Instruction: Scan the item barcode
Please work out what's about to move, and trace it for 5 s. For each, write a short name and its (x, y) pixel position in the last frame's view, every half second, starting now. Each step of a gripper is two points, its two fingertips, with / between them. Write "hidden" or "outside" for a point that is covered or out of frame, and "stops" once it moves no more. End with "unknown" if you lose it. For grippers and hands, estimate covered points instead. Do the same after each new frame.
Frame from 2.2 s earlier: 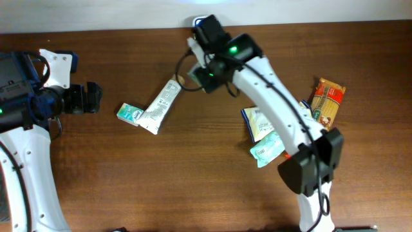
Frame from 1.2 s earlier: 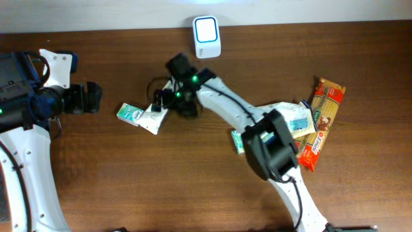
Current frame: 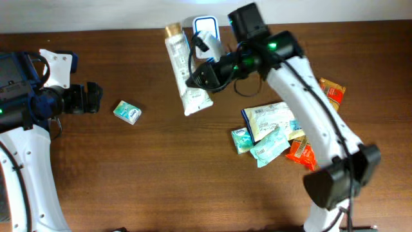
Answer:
white tube with gold cap: (187, 71) (207, 43) (220, 28) (223, 34) (225, 39) (198, 51) (180, 84) (204, 110) (228, 135) (232, 140) (232, 140)
small teal tissue pack: (127, 112) (127, 112) (127, 112) (127, 112) (127, 112) (127, 112) (127, 112) (127, 112) (127, 112) (122, 114) (118, 115)
robot's right gripper: (188, 84)/(188, 84) (202, 58)/(202, 58) (231, 37)/(231, 37) (228, 42)/(228, 42) (237, 44)/(237, 44) (224, 43)/(224, 43) (186, 118)/(187, 118) (228, 152)/(245, 147) (122, 105)/(139, 85) (121, 129)/(129, 117) (141, 126)/(141, 126)

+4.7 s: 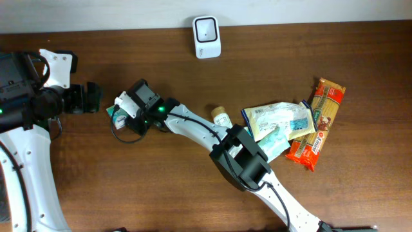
small teal tissue pack: (118, 115) (117, 115) (118, 114) (118, 113) hidden (177, 111) hidden (179, 107) (185, 124) (185, 126) (187, 74)
robot's right gripper: (127, 125)/(130, 121) (151, 121)/(152, 121) (113, 121)/(122, 109) (120, 120)/(131, 111) (179, 100)/(180, 100) (184, 119)/(194, 108) (173, 125)/(182, 113) (175, 88)/(181, 84) (186, 115)/(192, 111) (189, 132)/(195, 122) (183, 101)/(183, 101)

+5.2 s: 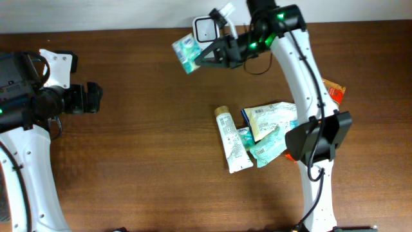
small teal tissue pack: (187, 53) (202, 6) hidden hidden (245, 96) (201, 82) (197, 79) stops
robot's left gripper: (65, 89)/(101, 90) (65, 89)/(101, 90) (65, 89)/(101, 90) (65, 89)/(101, 90) (65, 89)/(101, 90) (65, 89)/(101, 90) (65, 89)/(101, 90) (65, 89)/(102, 90) (65, 89)/(101, 90) (64, 89)/(101, 90) (104, 125)/(138, 133)
robot's right gripper: (196, 61)/(196, 61) (210, 15)/(210, 14) (220, 37)/(220, 37) (210, 53)/(210, 53) (240, 76)/(241, 75) (229, 92)/(267, 86) (271, 43)/(313, 41) (312, 127)/(347, 131) (302, 137)/(334, 141) stops

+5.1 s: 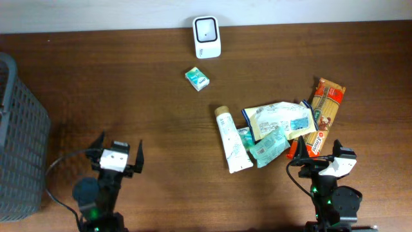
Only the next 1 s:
robot's left gripper: (105, 132)/(140, 140) (104, 144)/(141, 149) (104, 144)/(141, 149)

